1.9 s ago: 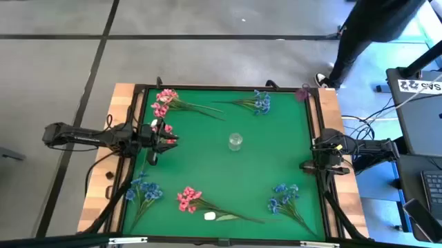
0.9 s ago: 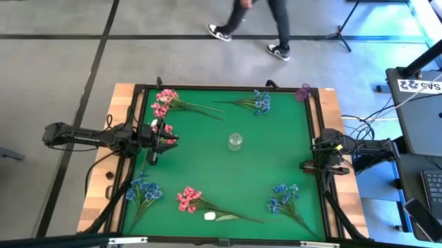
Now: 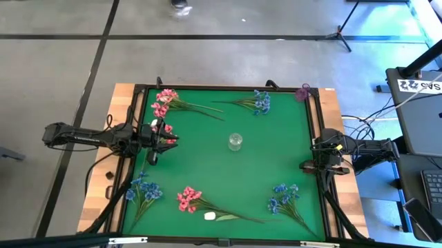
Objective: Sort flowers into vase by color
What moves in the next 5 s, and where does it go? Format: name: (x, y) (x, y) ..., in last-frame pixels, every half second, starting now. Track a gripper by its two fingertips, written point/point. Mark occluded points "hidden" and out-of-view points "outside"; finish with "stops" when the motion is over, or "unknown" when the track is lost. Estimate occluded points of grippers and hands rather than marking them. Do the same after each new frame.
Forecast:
pink flower bunch: (158, 143) (158, 143) (158, 143) (158, 143) (158, 143) (158, 143) (158, 143) (158, 143) (167, 140) (191, 125) (212, 101)
blue flower bunch: (143, 198) (143, 198) (143, 198) (143, 198) (143, 198) (143, 198) (143, 198) (143, 198) (144, 198) (151, 201) (152, 201)
robot's left gripper: (179, 140)/(178, 145) (172, 134)/(170, 139) (146, 119)/(140, 123) (187, 116)/(187, 118) (173, 137)/(177, 138) (165, 145)/(170, 146) (155, 138)/(163, 141) (154, 141)/(162, 144) (165, 144)/(165, 144) (198, 122)/(198, 122) (221, 101)/(221, 101)
robot's right gripper: (325, 191)/(325, 191) (325, 191)/(325, 191) (325, 191)/(325, 191) (325, 191)/(325, 191) (325, 191)/(325, 191) (325, 191)/(325, 191) (325, 191)/(324, 191) (325, 191)/(325, 191) (325, 191)/(325, 191) (321, 190)/(321, 190) (314, 188)/(314, 188)

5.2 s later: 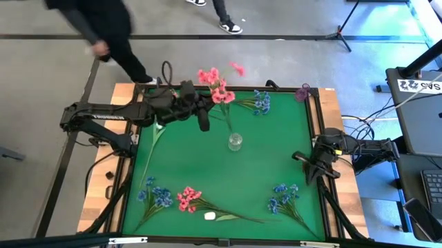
pink flower bunch: (220, 92) (232, 98) (233, 102) (232, 102) (235, 109) (231, 107) stops
pink flower bunch: (176, 105) (176, 105) (176, 105) (176, 105) (176, 105) (176, 105) (176, 105) (176, 105) (176, 105) (177, 108) (188, 120)
white tulip: (185, 104) (185, 104) (185, 104) (185, 104) (185, 104) (185, 104) (185, 104) (185, 104) (185, 104) (186, 105) (192, 114)
robot's left gripper: (224, 96)/(224, 96) (234, 100)/(235, 101) (235, 108)/(235, 108) (234, 108)/(234, 108) (236, 109)/(237, 112) (221, 114)/(224, 121) (189, 119)/(195, 123) (186, 110)/(191, 107) (184, 110)/(189, 105) (184, 111)/(184, 110) (192, 127)/(193, 127)

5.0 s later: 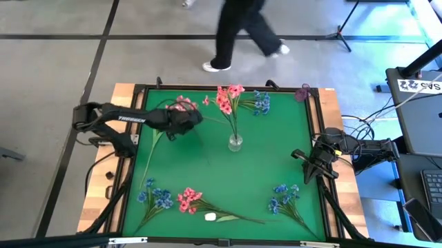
pink flower bunch: (188, 120) (183, 129) (176, 118) (189, 109) (211, 110) (233, 110) (243, 109) (244, 108) (251, 102) (267, 88) (263, 99)
white tulip: (192, 114) (203, 133) (208, 139) stops
robot's left gripper: (192, 127)/(193, 127) (189, 148)/(189, 148) (175, 136)/(176, 136) (173, 112)/(174, 112) (199, 116)/(199, 116) (234, 123)/(234, 123) (245, 129)/(245, 129) (245, 126)/(245, 127) (230, 135)/(231, 142) (222, 151)/(221, 159) (215, 154)/(214, 162)
robot's right gripper: (305, 184)/(305, 184) (291, 170)/(290, 170) (281, 150)/(281, 150) (304, 126)/(304, 126) (290, 114)/(290, 113) (270, 118)/(267, 108) (250, 131)/(247, 119) (242, 124)/(242, 120) (254, 115)/(254, 114) (257, 104)/(257, 103) (253, 111)/(253, 111)

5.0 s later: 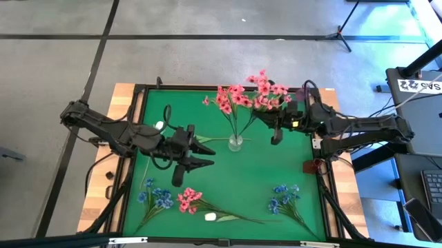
pink flower bunch: (263, 99) (262, 100) (256, 102) (250, 105) stops
robot's left gripper: (215, 154)/(214, 162) (217, 145)/(217, 153) (218, 144)/(217, 152) (214, 148)/(213, 156) (207, 161)/(205, 170) (199, 176)/(195, 185) (186, 185)/(184, 193) (180, 190)/(177, 198) (179, 207)/(178, 214) (177, 212)/(177, 220) (180, 200)/(181, 207)
robot's right gripper: (253, 111)/(253, 111) (252, 110)/(253, 109) (245, 113)/(245, 112) (242, 115)/(243, 114) (238, 120)/(243, 113) (253, 126)/(257, 116) (267, 149)/(270, 138) (263, 193)/(264, 181) (256, 225)/(255, 212) (233, 221)/(232, 208) (223, 216)/(224, 204)

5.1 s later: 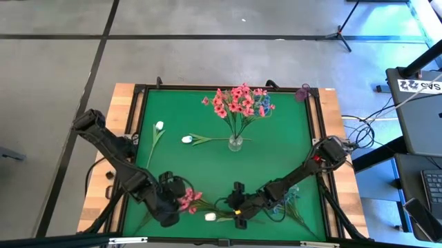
pink flower bunch: (206, 205) (216, 200) (233, 191) (239, 184) (234, 185) (229, 186) (229, 180) (236, 163) (243, 145) (245, 136) (240, 137)
robot's left gripper: (181, 197)/(182, 205) (183, 181)/(184, 188) (183, 176)/(184, 183) (181, 178)/(183, 185) (182, 174)/(184, 181) (183, 171)/(185, 178) (178, 167)/(179, 174) (179, 163)/(181, 170) (184, 146)/(187, 152) stops
robot's right gripper: (224, 214)/(224, 204) (230, 211)/(230, 210) (258, 190)/(258, 189) (250, 194)/(251, 181) (234, 191)/(235, 180) (231, 189)/(231, 188) (219, 169)/(219, 168) (246, 136)/(246, 135) (241, 129)/(241, 128) (237, 133)/(237, 132) (236, 133)/(236, 132)

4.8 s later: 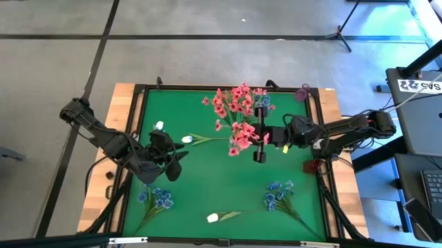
pink flower bunch: (242, 138) (238, 136) (236, 135) (234, 133) (235, 133) stops
robot's left gripper: (185, 146)/(188, 152) (185, 147)/(188, 152) (184, 147)/(188, 153) (183, 148)/(187, 154) (181, 151)/(185, 158) (181, 151)/(184, 158) (183, 146)/(187, 152) (185, 144)/(189, 145) (195, 137)/(197, 136) (195, 140)/(196, 138) (196, 136)/(198, 133)
robot's right gripper: (236, 134)/(236, 133) (232, 133)/(232, 133) (227, 132)/(227, 131) (226, 134)/(227, 126) (232, 136)/(234, 120) (251, 140)/(253, 125) (262, 131)/(265, 117) (273, 136)/(274, 122) (274, 140)/(275, 127) (273, 137)/(274, 120) (272, 126)/(273, 109)

